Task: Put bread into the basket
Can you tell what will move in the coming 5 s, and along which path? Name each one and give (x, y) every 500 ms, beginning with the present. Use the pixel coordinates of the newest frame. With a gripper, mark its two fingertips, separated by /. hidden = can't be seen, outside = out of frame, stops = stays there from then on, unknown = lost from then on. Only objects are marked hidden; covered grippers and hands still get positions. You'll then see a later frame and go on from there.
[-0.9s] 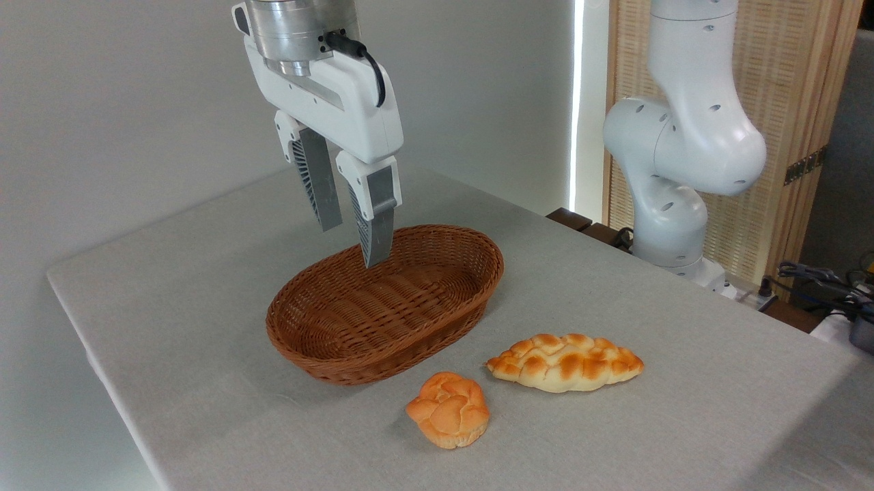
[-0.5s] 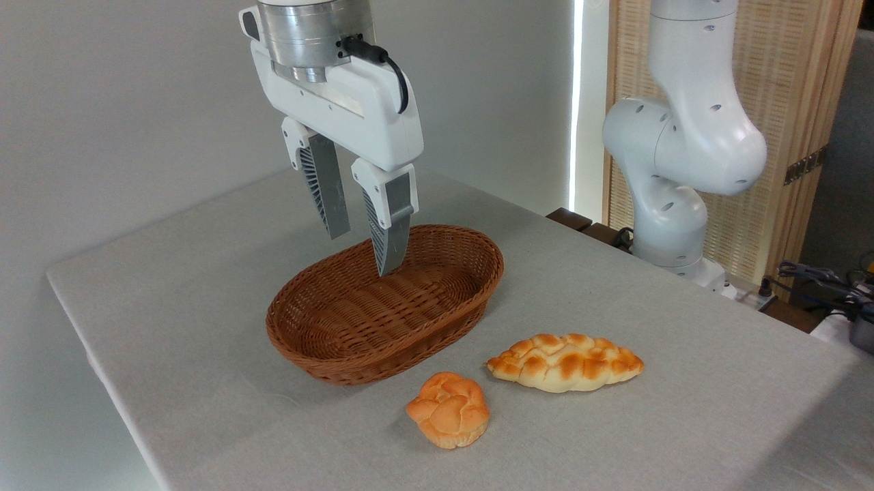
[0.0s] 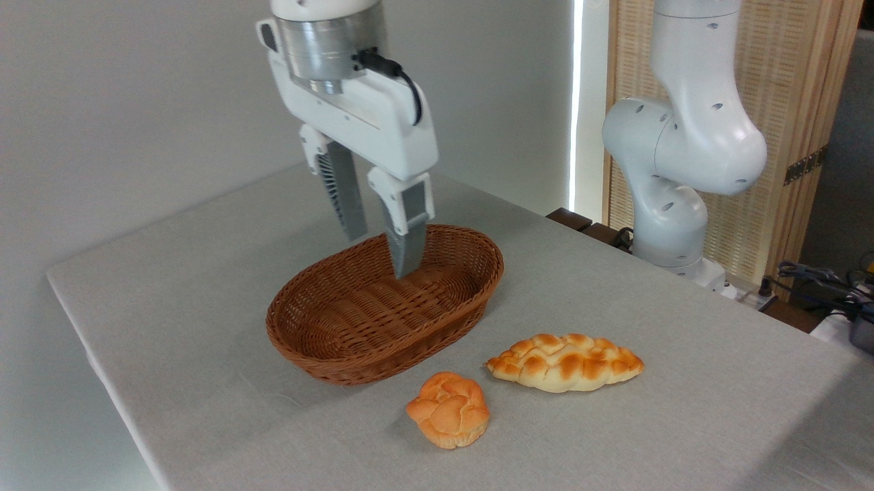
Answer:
long braided bread: (565, 363) (565, 363) (565, 363) (565, 363) (566, 364) (566, 361) (565, 357) (558, 348) (484, 291) (422, 251) (407, 276)
robot gripper: (407, 276)/(359, 239) (490, 319)/(463, 280) (558, 358)/(550, 315) (569, 374)/(570, 328) (582, 384)/(583, 337) (588, 390)/(589, 348) (582, 383)/(583, 354) (575, 363)/(576, 346) (503, 302)/(502, 288) (444, 256)/(440, 245) (432, 272)/(423, 262)

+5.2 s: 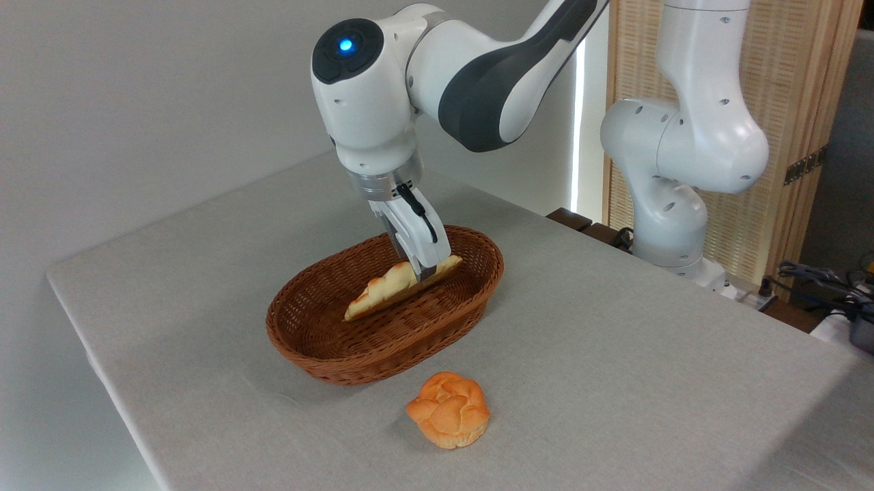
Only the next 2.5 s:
robot gripper: (427, 278)/(417, 269) (417, 266)/(388, 240) (388, 250)/(343, 211) (373, 249)/(325, 216) (383, 257)/(333, 225) (385, 259)/(337, 230)

